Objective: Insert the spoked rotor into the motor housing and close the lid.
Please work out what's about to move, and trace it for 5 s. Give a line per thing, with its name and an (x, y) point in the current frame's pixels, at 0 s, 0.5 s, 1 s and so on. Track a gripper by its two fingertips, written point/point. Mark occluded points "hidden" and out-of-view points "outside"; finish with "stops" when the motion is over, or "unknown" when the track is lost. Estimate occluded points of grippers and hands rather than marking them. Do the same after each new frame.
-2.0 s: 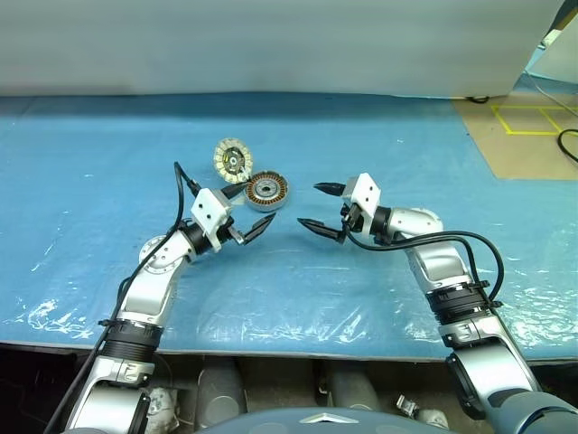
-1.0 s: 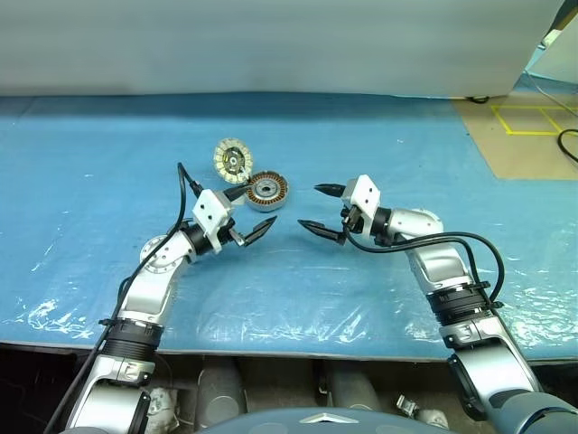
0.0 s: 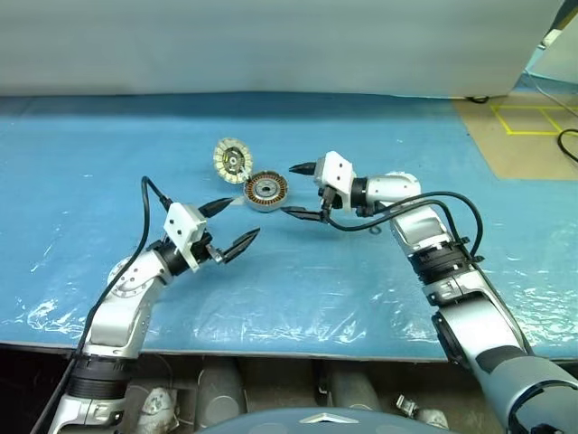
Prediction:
motor housing with copper windings: (266, 191) (266, 191) (265, 191) (267, 188) (279, 221) (278, 233) stops
round gray lid with circuit board: (233, 161) (233, 161) (232, 160) (241, 150) (258, 178) (260, 188) stops
small dark ring washer: (375, 230) (375, 230) (375, 230) (375, 230) (377, 231) hidden (376, 229) (373, 228) (368, 221) (360, 224) (361, 225)
left gripper: (234, 198)/(260, 228) (215, 212)/(243, 241) (205, 212)/(236, 239) (209, 198)/(240, 226) (216, 204)/(247, 233) (229, 212)/(257, 244) (247, 222)/(273, 256) (255, 222)/(277, 258) stops
right gripper: (289, 169)/(280, 209) (276, 172)/(286, 215) (274, 178)/(291, 213) (275, 175)/(284, 207) (290, 205)/(292, 242) (301, 210)/(301, 243) (332, 191)/(326, 208) (381, 212)/(368, 225) (378, 219)/(367, 230) (377, 219)/(364, 229) (363, 221)/(352, 232)

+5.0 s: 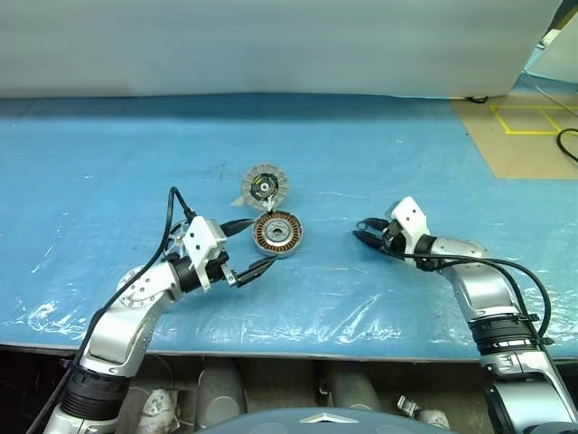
small dark ring washer: (361, 225) (360, 225) (359, 224) (328, 200) (280, 212) (277, 230) (277, 229) (277, 227) stops
left gripper: (256, 220)/(278, 256) (253, 221)/(276, 257) (251, 222)/(273, 258) (242, 228)/(266, 260) (232, 231)/(259, 261) (227, 228)/(254, 258) (228, 229)/(255, 259) (229, 230)/(256, 259) (232, 229)/(258, 259) stops
right gripper: (363, 221)/(352, 232) (362, 221)/(353, 231) (361, 221)/(354, 229) (331, 194)/(325, 205) (282, 206)/(279, 218) (278, 224)/(274, 235) (278, 223)/(274, 234) (279, 221)/(275, 232) (280, 220)/(276, 231) stops

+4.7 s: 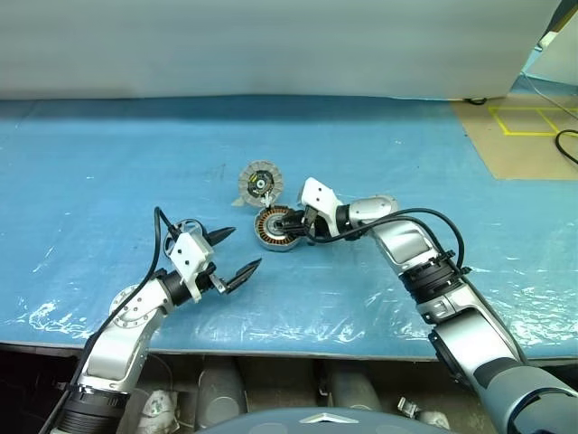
left gripper: (236, 228)/(262, 259) (236, 228)/(262, 259) (236, 229)/(262, 259) (235, 230)/(261, 259) (235, 230)/(261, 259) (236, 229)/(261, 259) (237, 228)/(262, 259) (237, 228)/(262, 259) (237, 226)/(262, 257) (237, 225)/(262, 256) (230, 219)/(250, 243)
right gripper: (282, 219)/(277, 229) (281, 216)/(276, 226) (280, 213)/(275, 223) (281, 215)/(276, 225) (282, 217)/(276, 227) (281, 215)/(275, 229) (278, 208)/(273, 222) (273, 210)/(272, 214) (277, 216)/(275, 221) (274, 220)/(272, 225) (278, 222)/(277, 226)

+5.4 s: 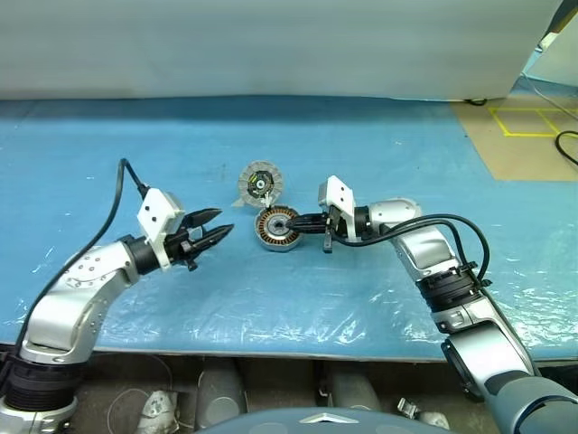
spoked rotor: (185, 241) (185, 241) (185, 241) (185, 241) (185, 241) (185, 241) (187, 240) (200, 235) (236, 226) (275, 215) (280, 215)
left gripper: (221, 211)/(234, 225) (191, 222)/(198, 233) (183, 215)/(193, 237) (182, 223)/(189, 236) (180, 228)/(190, 244) (178, 226)/(191, 245) (181, 228)/(193, 245) (198, 228)/(204, 238) (236, 219)/(238, 228) (272, 207)/(275, 219) (276, 207)/(280, 218)
right gripper: (285, 222)/(285, 226) (271, 225)/(271, 229) (266, 228)/(266, 231) (267, 227)/(267, 231) (268, 227)/(268, 231) (268, 227)/(268, 230) (270, 226)/(270, 229) (275, 220)/(275, 224) (297, 218)/(297, 222) (320, 228)/(320, 231) (322, 230)/(321, 234)

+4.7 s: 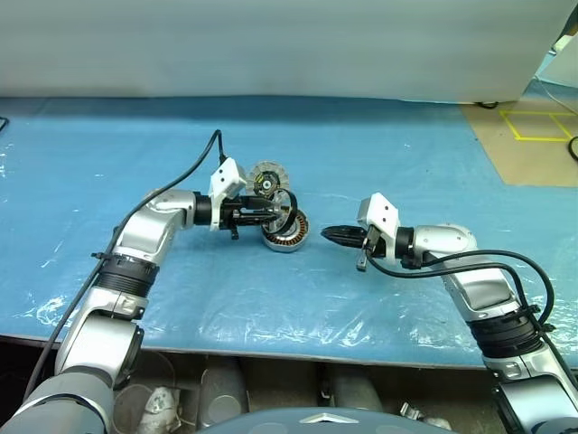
round gray lid with circuit board: (266, 184) (266, 184) (252, 189) (260, 184) (263, 183) (263, 184) (264, 184) (269, 184) (280, 200) (292, 215) (295, 217)
spoked rotor: (279, 212) (281, 218) (275, 221) (281, 222) (284, 223) (284, 224) (284, 225) (288, 226) hidden hidden (291, 225)
left gripper: (275, 203)/(279, 215) (276, 209)/(281, 221) (273, 212)/(278, 224) (273, 204)/(283, 232) (278, 197)/(290, 223) (285, 198)/(291, 211) (287, 175)/(288, 178) (212, 138)/(216, 141) (245, 180)/(247, 183) (278, 221)/(279, 225) (285, 218)/(285, 222)
right gripper: (322, 231)/(321, 234) (322, 230)/(322, 233) (322, 228)/(322, 231) (324, 228)/(324, 231) (323, 227)/(323, 229) (321, 223)/(320, 227) (319, 220)/(318, 223) (315, 212)/(314, 216) (312, 202)/(311, 205) (309, 191)/(308, 193) (300, 184)/(297, 191)

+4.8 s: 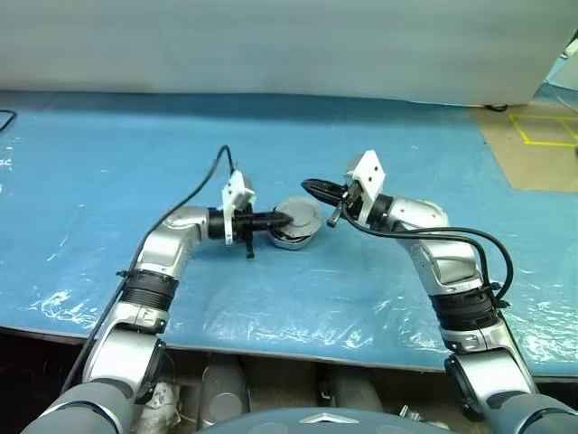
round gray lid with circuit board: (297, 217) (293, 217) (288, 218) (280, 222) (280, 225) (281, 226) (282, 226) stops
left gripper: (293, 217)/(293, 221) (273, 220)/(274, 223) (254, 223)/(255, 225) (242, 223)/(244, 226) (245, 224)/(247, 227) (256, 224)/(258, 227) (268, 223)/(270, 226) (269, 222)/(271, 224) (271, 223)/(273, 226) stops
right gripper: (303, 182)/(302, 185) (296, 188)/(291, 201) (289, 195)/(279, 216) (278, 202)/(266, 228) (277, 207)/(266, 232) (279, 207)/(267, 233) (279, 207)/(267, 232) (282, 208)/(268, 233) (299, 208)/(280, 230) (313, 211)/(293, 224) (293, 224)/(288, 226)

